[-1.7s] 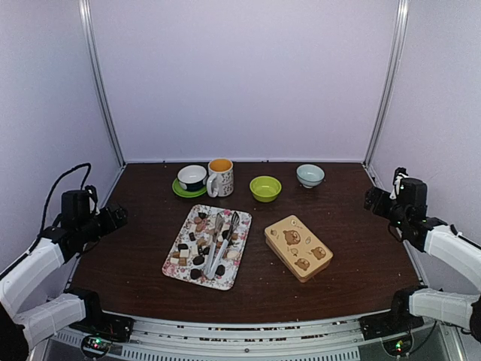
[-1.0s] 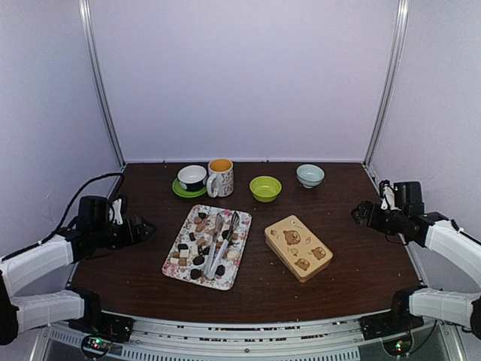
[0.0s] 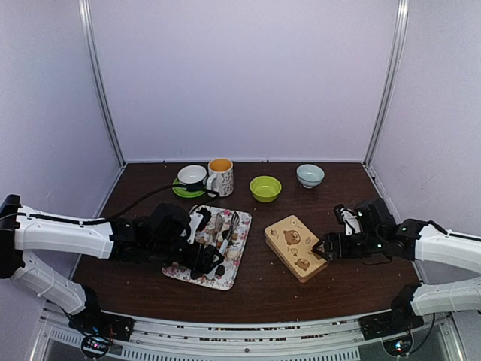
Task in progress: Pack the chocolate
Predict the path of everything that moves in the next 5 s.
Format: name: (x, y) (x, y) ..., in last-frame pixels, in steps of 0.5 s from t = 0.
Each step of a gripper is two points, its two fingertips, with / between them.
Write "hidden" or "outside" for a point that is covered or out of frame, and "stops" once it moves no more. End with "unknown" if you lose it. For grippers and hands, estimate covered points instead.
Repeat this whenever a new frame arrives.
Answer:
bear-print tin lid: (298, 245) (296, 246) (292, 247) (291, 247) (290, 248) (288, 249) (286, 249) (280, 250) (272, 253) stops
robot's left gripper: (200, 250)/(222, 259) (210, 250)/(233, 255) (204, 255)/(226, 259) (225, 248)/(244, 251) (249, 257)/(266, 259) (259, 260)/(273, 261) (266, 261)/(279, 262) (265, 258)/(276, 258) (266, 256)/(277, 256) (264, 256)/(276, 257) (261, 258)/(273, 259)
robot's right gripper: (313, 250)/(336, 249) (307, 253)/(331, 253) (299, 262)/(321, 262) (303, 250)/(322, 250) (299, 254)/(315, 254) (296, 256)/(311, 257) (294, 255)/(307, 257) (288, 251)/(297, 254) (283, 250)/(289, 252) (283, 249)/(292, 251) (281, 253)/(284, 254)

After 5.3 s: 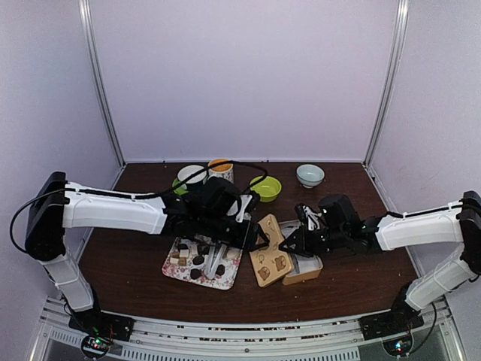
bear-print tin lid: (270, 250) (281, 229) (334, 197) (357, 205) (350, 220) (318, 236) (317, 239) stops
tan tin box with paper cups: (295, 253) (310, 241) (310, 241) (310, 241) (309, 241) (287, 259) (287, 259) (286, 259) (277, 262) stops
robot's left gripper: (254, 241)/(268, 243) (235, 222)/(250, 225) (229, 218)/(244, 222) (226, 222)/(241, 225) (222, 223)/(237, 226) (221, 223)/(236, 227) (221, 229)/(236, 232) (211, 233)/(227, 237) (206, 239)/(223, 244) (201, 253)/(220, 257) (207, 253)/(224, 254)
robot's right gripper: (280, 248)/(282, 249) (283, 222)/(283, 222) (322, 182)/(323, 182) (347, 203)/(347, 203) (333, 225)/(333, 225) (305, 238)/(305, 238) (308, 243)/(309, 242) (305, 250)/(311, 249) (295, 257)/(302, 255) (308, 231)/(317, 229) (321, 218)/(330, 217)

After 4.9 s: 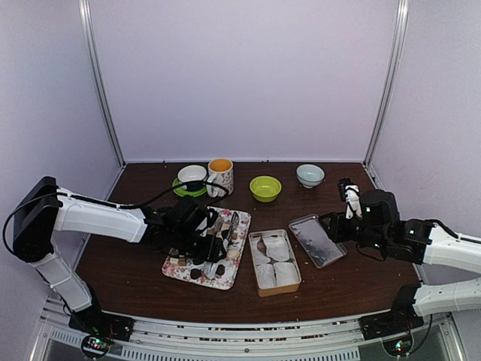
metal tongs with white handle: (220, 245) (220, 245) (220, 244) (211, 234) (206, 236) (202, 239) (202, 245) (205, 244) (200, 243) stops
robot's left gripper: (208, 252)/(225, 255) (210, 254)/(226, 255) (211, 256)/(224, 257) (200, 241)/(213, 244) (188, 243)/(201, 248) (186, 245)/(199, 250) (188, 252)/(200, 258) (192, 250)/(204, 256) (186, 250)/(198, 257) (183, 250)/(195, 256) (188, 252)/(198, 257)
robot's right gripper: (320, 219)/(329, 218) (322, 217)/(331, 216) (327, 214)/(336, 213) (340, 203)/(351, 203) (350, 195)/(380, 196) (368, 196)/(397, 200) (365, 196)/(391, 198) (361, 194)/(387, 195) (362, 189)/(388, 191) stops

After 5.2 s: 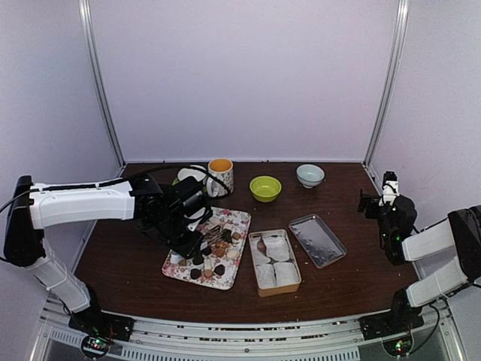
metal tongs with white handle: (198, 242) (195, 235) (191, 237) (186, 242) (184, 245) (185, 246) (186, 248) (187, 250) (190, 246) (189, 241) (186, 233)
robot's left gripper: (189, 249)/(197, 254) (184, 240)/(194, 245) (181, 244)/(191, 247) (174, 251)/(184, 255) (172, 254)/(183, 258) (173, 254)/(184, 259) (174, 256)/(185, 261) (175, 259)/(186, 264) (178, 254)/(188, 259) (178, 252)/(187, 256) (173, 240)/(182, 244)

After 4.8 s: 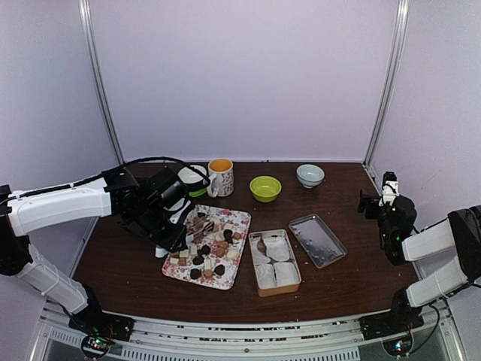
metal tongs with white handle: (185, 235) (187, 230) (188, 238) (203, 238) (234, 251) (244, 249) (246, 245) (247, 254) (243, 255) stops
white chocolate piece: (216, 228) (216, 228) (215, 227) (231, 223) (264, 240) (275, 240) (276, 236) (281, 244) stops
robot's left gripper: (174, 243)/(183, 247) (176, 236)/(185, 240) (177, 249)/(185, 252) (191, 245)/(198, 248) (223, 257)/(230, 263) (233, 256)/(240, 261) (237, 251)/(245, 257) (231, 240)/(243, 249) (205, 254)/(226, 272) (209, 254)/(228, 275) (221, 264)/(230, 274)

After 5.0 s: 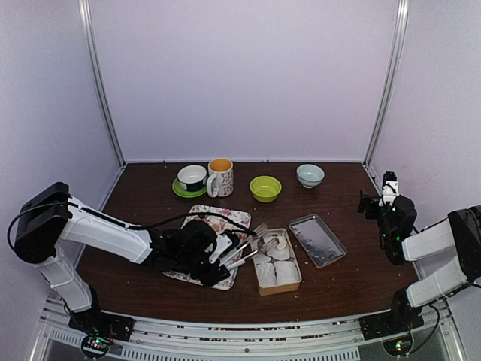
metal tongs with white handle: (243, 254) (237, 251) (217, 241) (202, 247) (195, 253) (192, 259) (189, 252) (198, 250) (210, 250) (222, 250) (226, 249)
caramel-brown chocolate piece: hidden hidden (223, 245) (222, 245) (222, 245) (218, 246) (216, 238) (226, 236) (239, 238) (253, 239) (262, 246)
robot's left gripper: (219, 264)/(229, 275) (223, 264)/(228, 269) (204, 254)/(210, 260) (179, 262)/(187, 268) (174, 264)/(185, 271) (177, 269)/(186, 275) (175, 265)/(182, 270) (192, 256)/(199, 261) (212, 258)/(218, 263) (213, 259)/(219, 265) (210, 257)/(219, 264)

